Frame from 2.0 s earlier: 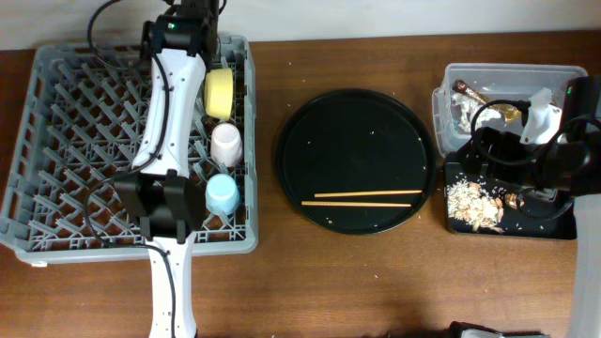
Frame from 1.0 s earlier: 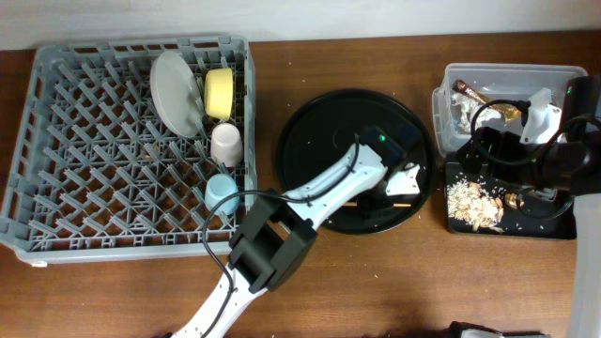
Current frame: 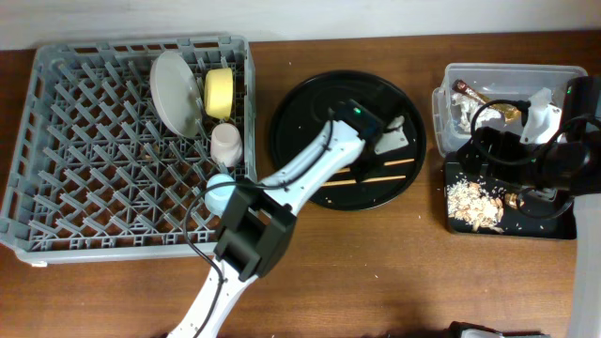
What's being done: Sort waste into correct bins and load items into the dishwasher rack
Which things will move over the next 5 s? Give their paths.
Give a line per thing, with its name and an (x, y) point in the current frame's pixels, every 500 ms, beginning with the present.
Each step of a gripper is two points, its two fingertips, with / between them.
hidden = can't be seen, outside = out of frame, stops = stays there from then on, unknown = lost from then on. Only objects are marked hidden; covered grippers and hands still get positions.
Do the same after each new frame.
wooden chopstick: (362, 167) (362, 167) (325, 151) (233, 110) hidden hidden hidden (197, 180) stops
wooden chopstick: (354, 181) (354, 181) (354, 181) (354, 181) (354, 181) (354, 181) (354, 181) (354, 181) (353, 182) (325, 179) (202, 157)
robot's left gripper: (355, 146)/(368, 174) (354, 151)/(363, 177) (360, 168)/(360, 168) (265, 74)/(265, 74) (184, 133)/(184, 133) (167, 150)/(203, 150) (271, 86)/(302, 102) (353, 163)/(363, 190) (355, 173)/(362, 195) (348, 176)/(348, 176) (212, 106)/(212, 106)

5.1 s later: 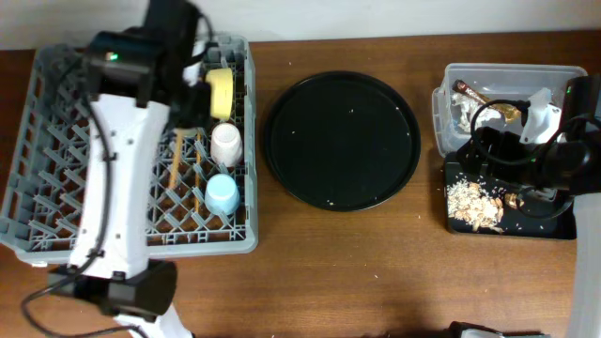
wooden chopstick: (177, 152) (190, 183) (194, 192) stops
robot's left gripper: (186, 117)/(186, 117) (174, 160)/(197, 160) (155, 126)/(192, 124) (106, 135)/(175, 129) (110, 158)/(177, 152) (109, 158)/(177, 153) (109, 159)/(177, 153) (85, 178)/(158, 170) (105, 182)/(164, 171) (142, 217)/(194, 213) (144, 217)/(196, 214)
robot's right gripper: (459, 155)/(507, 172) (459, 155)/(507, 172) (459, 155)/(507, 172) (458, 155)/(506, 172) (445, 162)/(504, 152) (406, 206)/(453, 193) (401, 214)/(445, 202) stops

